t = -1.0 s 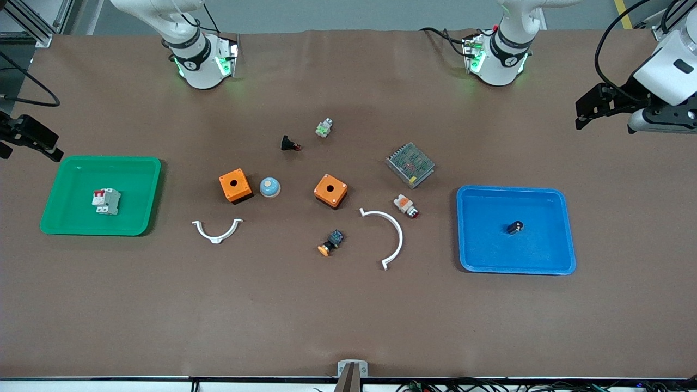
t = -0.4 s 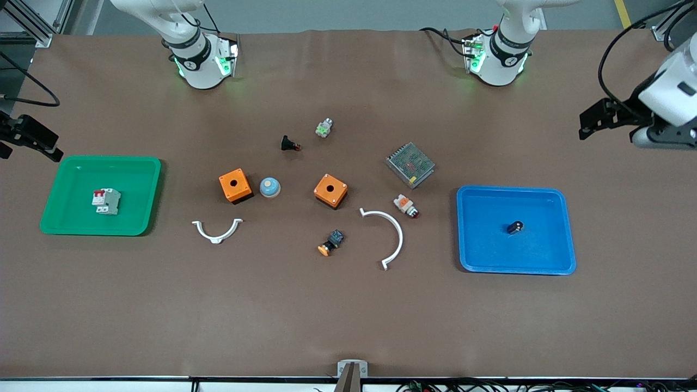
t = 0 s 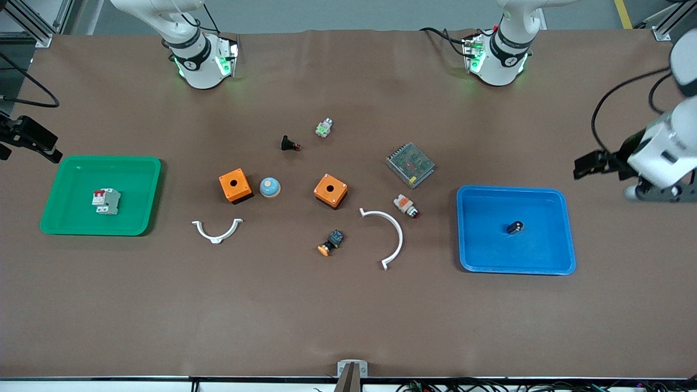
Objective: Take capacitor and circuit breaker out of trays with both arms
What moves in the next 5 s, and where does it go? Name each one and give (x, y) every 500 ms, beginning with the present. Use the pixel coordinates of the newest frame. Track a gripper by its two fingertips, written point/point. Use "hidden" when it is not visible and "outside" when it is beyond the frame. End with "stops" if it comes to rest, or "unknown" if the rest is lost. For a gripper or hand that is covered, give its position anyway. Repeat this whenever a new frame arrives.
small black capacitor: (515, 228) (515, 228) (515, 228) (515, 228) (515, 228) (515, 226) (495, 213) hidden hidden hidden hidden
white and red circuit breaker: (106, 201) (106, 201) (106, 201) (106, 201) (106, 201) (106, 201) (106, 201) (106, 200) (109, 195) (155, 194) (234, 200)
robot's left gripper: (575, 179)/(616, 179) (535, 214)/(568, 214) (515, 221)/(539, 221) (509, 227)/(530, 227) (506, 229)/(523, 229) (510, 231)/(520, 231) (502, 217)/(513, 217) (436, 190)/(447, 188) (382, 175)/(392, 172) (361, 171)/(370, 168) (354, 177)/(374, 169)
robot's right gripper: (11, 156)/(58, 159) (20, 166)/(64, 171) (28, 192)/(65, 194) (57, 196)/(88, 198) (77, 195)/(106, 195) (82, 198)/(110, 196) (86, 198)/(109, 196) (93, 198)/(105, 197) (87, 189)/(99, 188) (144, 191)/(158, 191) (234, 191)/(247, 193)

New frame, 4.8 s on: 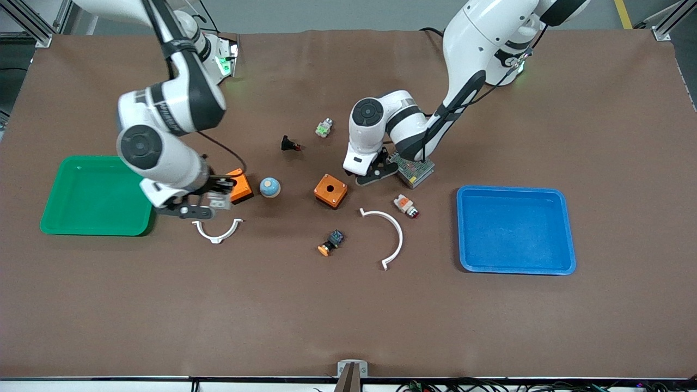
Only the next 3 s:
white and red circuit breaker: (220, 196) (262, 210) (280, 221) stops
robot's left gripper: (355, 174)/(371, 168) (361, 188)/(387, 176) (424, 219)/(458, 207) (512, 215)/(554, 208) (571, 174)/(617, 171) (600, 148)/(648, 147) (602, 146)/(650, 144)
robot's right gripper: (210, 189)/(224, 190) (257, 201)/(270, 203) (274, 215)/(286, 217) (269, 215)/(289, 218) (214, 170)/(248, 178) (109, 145)/(143, 151) (77, 145)/(112, 150)

